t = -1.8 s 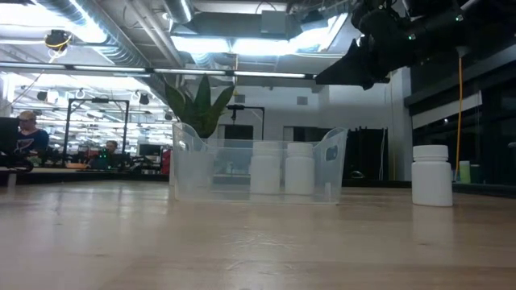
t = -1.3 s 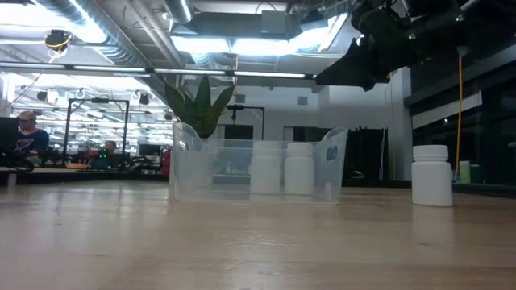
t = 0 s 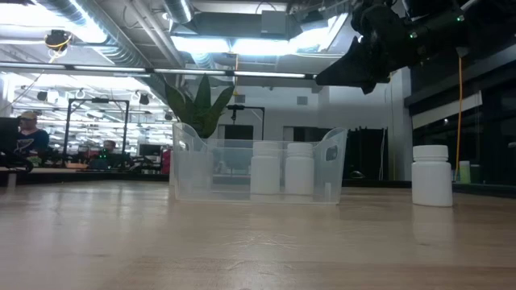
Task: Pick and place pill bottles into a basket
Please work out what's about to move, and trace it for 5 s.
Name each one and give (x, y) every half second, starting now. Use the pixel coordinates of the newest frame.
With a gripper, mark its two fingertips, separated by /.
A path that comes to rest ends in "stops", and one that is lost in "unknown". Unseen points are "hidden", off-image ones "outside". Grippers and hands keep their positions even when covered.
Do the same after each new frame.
white pill bottle: hidden hidden hidden hidden hidden hidden hidden hidden hidden (26, 87) (86, 101)
robot's left gripper: outside outside outside outside outside outside outside outside outside outside (106, 80)/(87, 77)

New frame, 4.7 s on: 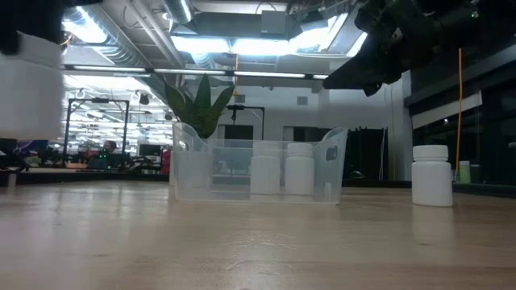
white pill bottle: (26, 87) (126, 111) (162, 82) (196, 64) (222, 92) (223, 135) (227, 150) (227, 156) (225, 160) stops
robot's left gripper: (50, 66)/(16, 56) (135, 89)/(122, 88) (156, 68)/(148, 63) (195, 54)/(190, 48) (221, 78)/(217, 74) (226, 117)/(221, 117) (229, 131)/(224, 132) (229, 137)/(224, 140) (229, 140)/(224, 143) (228, 141)/(223, 142) (234, 139)/(230, 141)
robot's right gripper: (324, 84)/(323, 85) (325, 84)/(324, 85) (325, 85)/(324, 85) (318, 89)/(317, 89) (315, 95)/(315, 95) stops

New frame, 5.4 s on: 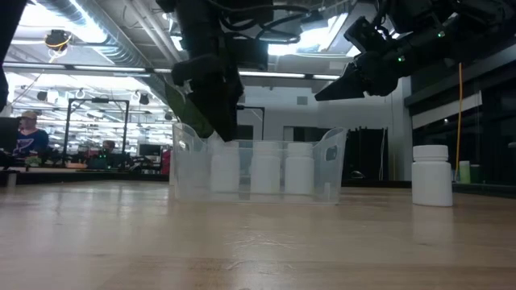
robot's left gripper: (235, 137)/(229, 140) (257, 63)/(252, 60) (252, 63)/(248, 60) (257, 71)/(258, 70) (256, 77)/(256, 76) (259, 96)/(257, 96) (261, 93)/(257, 91) (255, 124)/(252, 125) (249, 135)/(248, 138) (251, 134)/(249, 137) (252, 132)/(252, 134)

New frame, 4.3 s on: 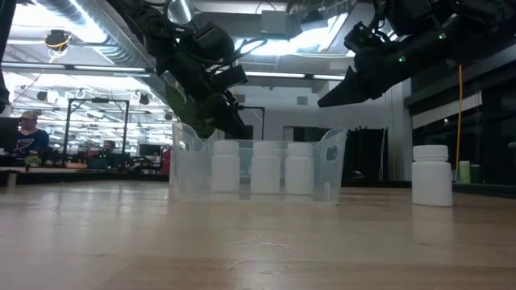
white pill bottle: hidden hidden hidden hidden hidden hidden hidden hidden (254, 126) (249, 96) (231, 80)
robot's left gripper: (249, 135)/(248, 138) (251, 133)/(250, 136) (253, 138)/(254, 138) (254, 146)/(256, 147) (255, 152)/(257, 153) (262, 157)/(264, 159) (263, 156)/(265, 158) (265, 156)/(266, 157) (259, 134)/(259, 133) (253, 75)/(252, 73) (236, 65)/(231, 60)

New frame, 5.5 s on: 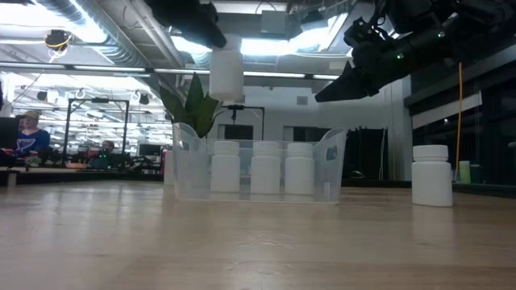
white pill bottle: (227, 68) (231, 122) (236, 149) (233, 156) (231, 162) (228, 166) stops
robot's left gripper: (231, 52)/(225, 45) (238, 100)/(233, 98) (243, 126)/(241, 127) (241, 132)/(240, 132) (235, 134)/(233, 135) (234, 146)/(232, 147) (230, 149)/(227, 150) (222, 86)/(215, 80) (179, 89)/(174, 87) (157, 79)/(157, 79) (150, 71)/(150, 71)
robot's right gripper: (315, 99)/(315, 99) (315, 99)/(316, 100) (315, 100)/(316, 100) (315, 100)/(316, 100) (315, 100)/(316, 100) (315, 100)/(316, 100) (315, 100)/(316, 100) (316, 100)/(316, 100) (315, 100)/(316, 100) (314, 96)/(314, 96) (302, 60)/(302, 61)

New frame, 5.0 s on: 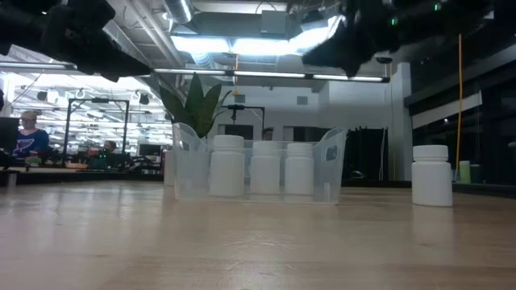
white pill bottle: (431, 176) (431, 176) (431, 176) (431, 176) (431, 176) (431, 176) (431, 176) (431, 176) (428, 176) (412, 148) (398, 126)
robot's left gripper: (150, 71)/(150, 71) (157, 47)/(157, 46) stops
robot's right gripper: (302, 60)/(302, 61) (363, 63)/(363, 63) (450, 81)/(450, 81) (447, 85)/(447, 91) (448, 96)/(439, 104) (448, 151)/(443, 153) (428, 152)/(426, 156) (426, 156)/(424, 160) (426, 157)/(425, 159) (418, 149)/(416, 152) (394, 89)/(392, 94)

